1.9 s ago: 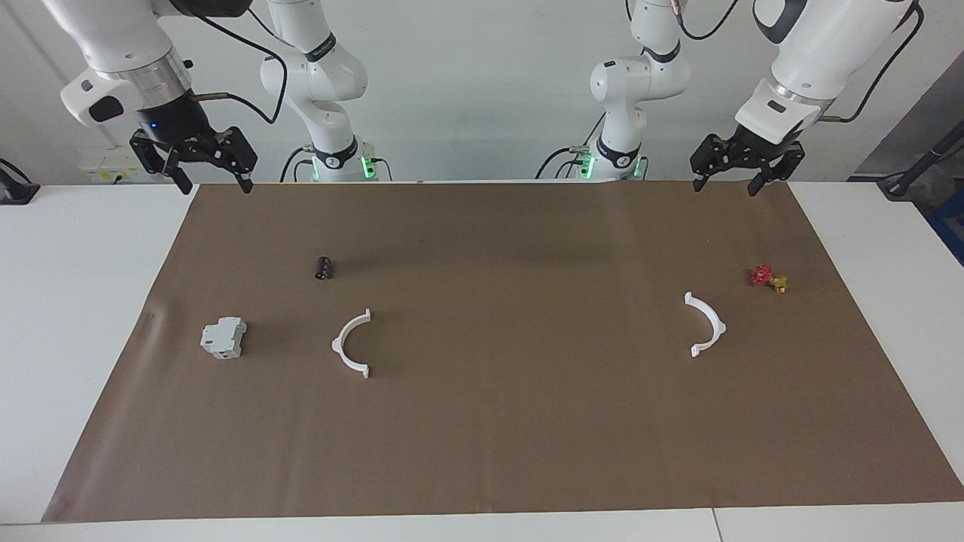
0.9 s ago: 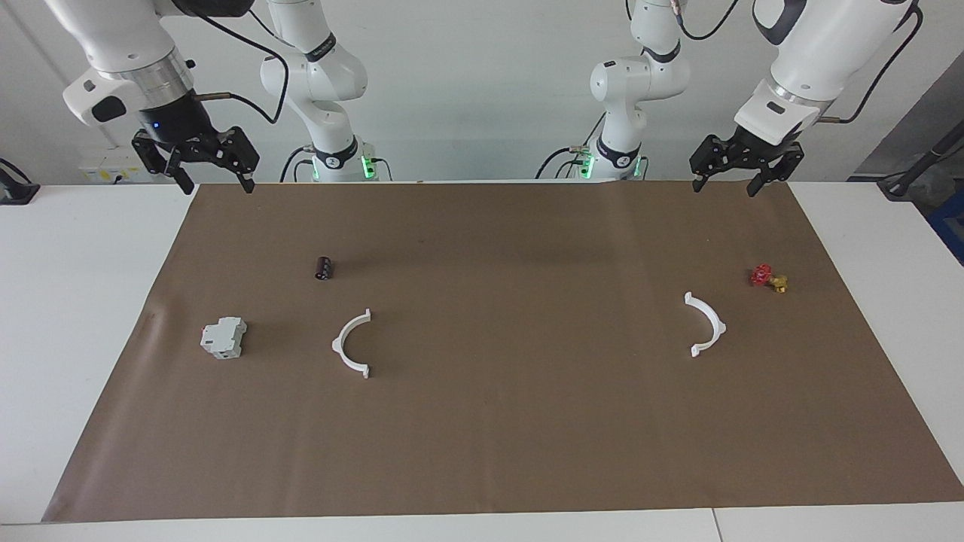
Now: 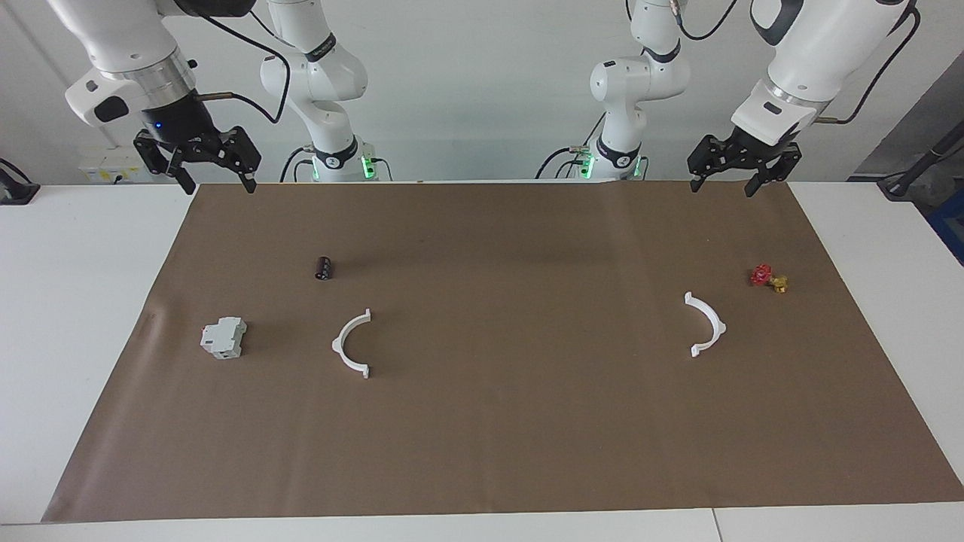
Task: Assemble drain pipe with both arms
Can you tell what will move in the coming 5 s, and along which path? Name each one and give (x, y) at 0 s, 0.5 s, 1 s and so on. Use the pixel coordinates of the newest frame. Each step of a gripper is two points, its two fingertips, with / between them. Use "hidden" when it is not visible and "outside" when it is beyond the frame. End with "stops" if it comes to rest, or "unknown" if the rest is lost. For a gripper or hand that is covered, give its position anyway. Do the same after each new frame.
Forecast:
robot's right gripper: (192, 189)/(249, 188) (194, 190)/(250, 188) (221, 219)/(274, 216) (242, 258)/(293, 254) (281, 298)/(328, 293) (296, 336)/(340, 329) (308, 344)/(350, 336) (315, 347)/(357, 339) (318, 355)/(359, 347) stops

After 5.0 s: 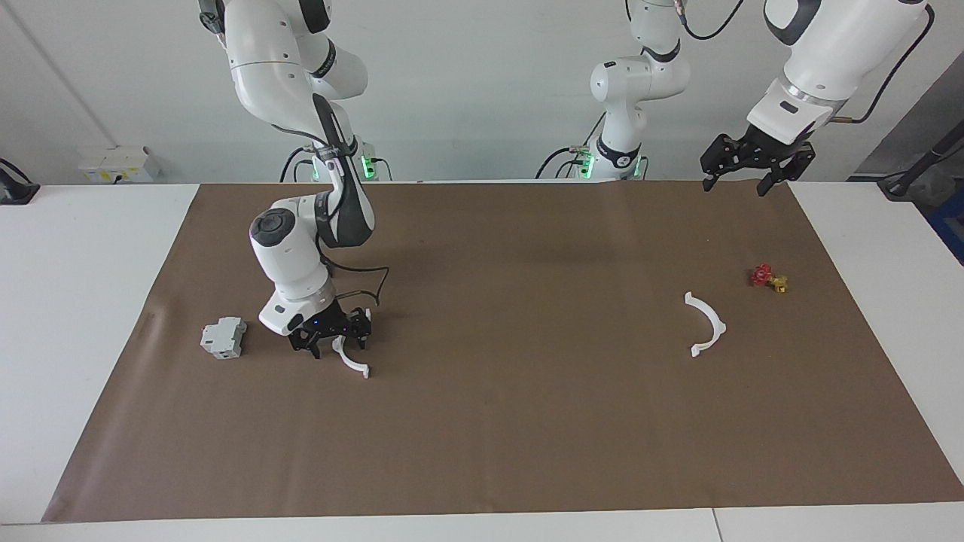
white half-ring pipe clamp: (351, 343) (351, 343) (351, 343) (351, 343) (360, 343) (372, 340) (403, 334) (420, 330) (441, 327) (458, 328) (471, 330)
robot's right gripper: (318, 356)/(360, 347) (317, 354)/(359, 345) (322, 355)/(356, 348) (331, 355)/(348, 352) (343, 353)/(352, 351) (350, 352)/(359, 349) (387, 342)/(396, 340) (398, 340)/(407, 339) (424, 338)/(433, 335) (442, 339)/(451, 336) (452, 344)/(461, 342)

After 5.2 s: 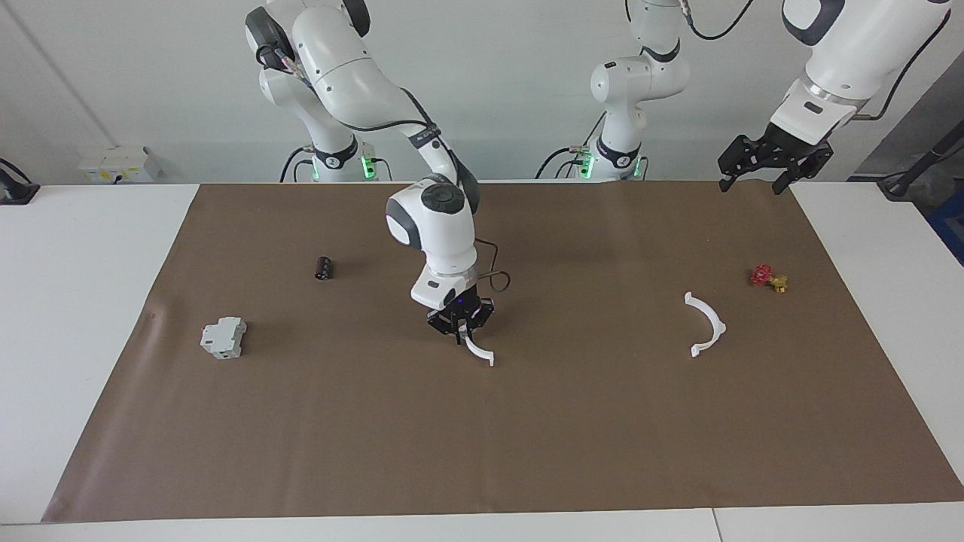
robot's left gripper: (729, 186)/(779, 188) (729, 186)/(779, 188) (730, 187)/(780, 188) (754, 197)/(799, 196) (765, 249)/(809, 247) (741, 301)/(782, 298) (722, 334)/(760, 331) (716, 336)/(749, 334) (723, 331)/(757, 327) (708, 326)/(741, 323) (709, 327)/(734, 324)
robot's right gripper: (459, 343)/(468, 341) (462, 345)/(470, 343) (461, 345)/(471, 343) (452, 346)/(481, 340) (440, 342)/(482, 337) (428, 327)/(473, 324) (350, 318)/(400, 309) (269, 298)/(324, 290) (223, 249)/(280, 245) (180, 223)/(236, 217) (225, 223)/(278, 223)

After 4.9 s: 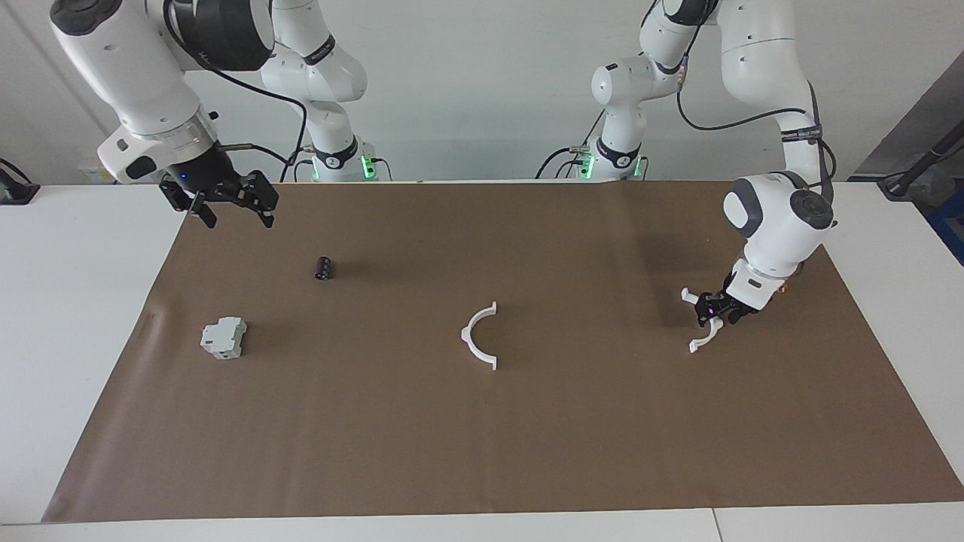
white half-ring pipe clamp: (702, 319) (698, 323) (655, 322) (601, 321) (552, 322) (530, 328) (521, 329) stops
robot's left gripper: (707, 325)/(736, 323) (716, 327)/(724, 326) (672, 328)/(681, 328) (618, 328)/(627, 330) (559, 331)/(568, 333) (542, 338)/(551, 341) (534, 338)/(543, 341) stops
robot's right gripper: (214, 223)/(267, 223) (234, 224)/(286, 228) (247, 223)/(298, 228) (255, 227)/(306, 231) (247, 226)/(297, 231) (201, 219)/(255, 218) (198, 207)/(252, 207) stops

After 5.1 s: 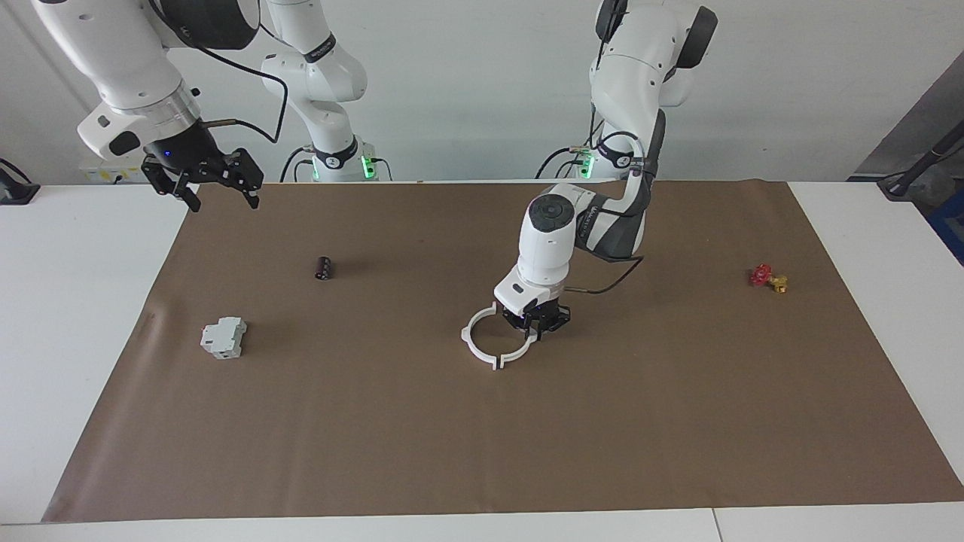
robot's left gripper: (529, 339)/(538, 340) (528, 339)/(537, 340) (526, 339)/(535, 340) (525, 340)/(534, 340) (525, 340)/(534, 341) (516, 340)/(541, 342) (508, 337)/(549, 340) (505, 337)/(546, 341) (502, 337)/(543, 341) (517, 320)/(561, 321) (583, 300)/(630, 300)

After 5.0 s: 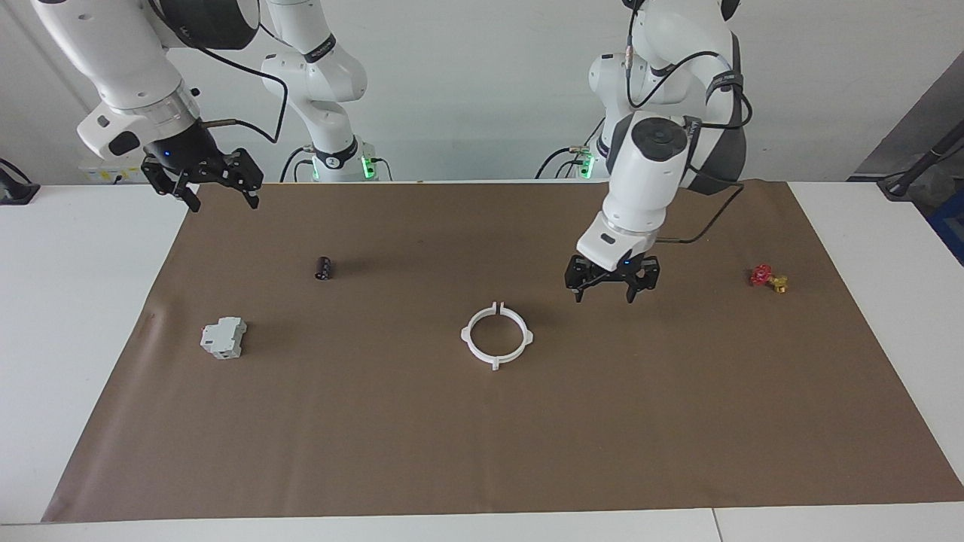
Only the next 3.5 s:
robot's left gripper: (584, 299)/(632, 300) (666, 282)/(716, 289) (707, 236)/(759, 248) (714, 178)/(768, 188) (721, 168)/(774, 174) (713, 174)/(766, 183) stops
robot's right gripper: (198, 206)/(252, 204) (205, 206)/(259, 204) (214, 205)/(268, 204) (214, 205)/(268, 204) (214, 205)/(268, 204) (214, 205)/(268, 204) (213, 202)/(267, 201) (211, 192)/(266, 191)

